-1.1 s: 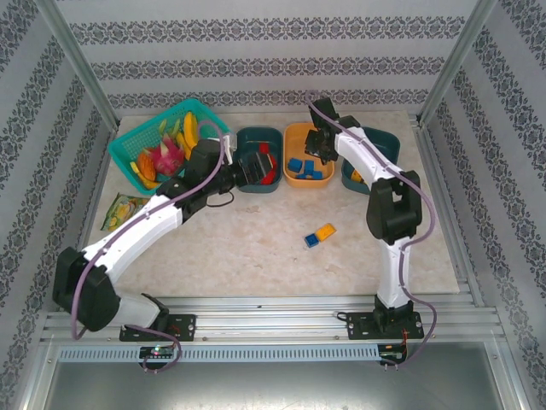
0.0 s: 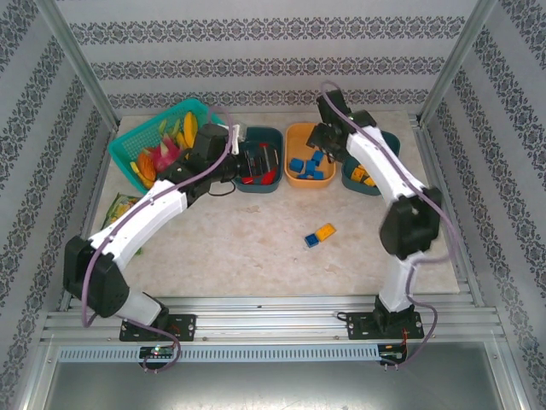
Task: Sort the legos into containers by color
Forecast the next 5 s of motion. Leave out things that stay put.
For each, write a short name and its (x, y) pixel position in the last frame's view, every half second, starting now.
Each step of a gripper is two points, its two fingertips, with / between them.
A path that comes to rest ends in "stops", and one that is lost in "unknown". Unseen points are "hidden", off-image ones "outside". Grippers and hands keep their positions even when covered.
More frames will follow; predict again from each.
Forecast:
yellow lego brick: (325, 231) (325, 231) (325, 231) (323, 232) (342, 207) (374, 165) (379, 156) (379, 161) stops
robot's left gripper: (250, 163)/(275, 159) (246, 225)/(271, 236) (242, 226)/(268, 236) (242, 225)/(268, 235) (247, 218)/(274, 226) (278, 170)/(305, 171) (287, 159)/(312, 156) (287, 159)/(312, 156) (277, 160)/(302, 158) (236, 201)/(263, 202) (219, 221)/(245, 222)
robot's right gripper: (316, 144)/(334, 154) (328, 221)/(344, 236) (320, 225)/(335, 239) (318, 228)/(327, 236) (330, 205)/(337, 211) (380, 154)/(388, 160) (380, 148)/(388, 152) (378, 156)/(388, 162) (376, 135)/(389, 143) (317, 185)/(337, 193) (297, 241)/(319, 237)

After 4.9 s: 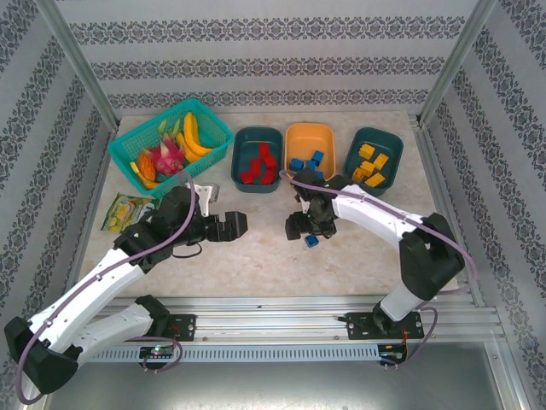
blue lego brick: (311, 241) (311, 241) (312, 241) (306, 206) (301, 170) (301, 149) stops
robot's left gripper: (220, 220)/(246, 221) (214, 225)/(240, 224) (213, 225)/(240, 223) (224, 204)/(251, 201) (242, 154)/(268, 146) (249, 138)/(273, 129) (248, 137)/(273, 129) (224, 143)/(251, 135) (182, 194)/(212, 188) (143, 217)/(178, 213) (151, 216)/(182, 215)
robot's right gripper: (294, 236)/(317, 234) (304, 245)/(321, 240) (306, 241)/(316, 238) (300, 206)/(309, 205) (293, 150)/(301, 152) (299, 147)/(307, 150) (298, 143)/(311, 148) (313, 118)/(330, 124) (346, 192)/(379, 200) (373, 204)/(407, 213) (368, 206)/(400, 210)

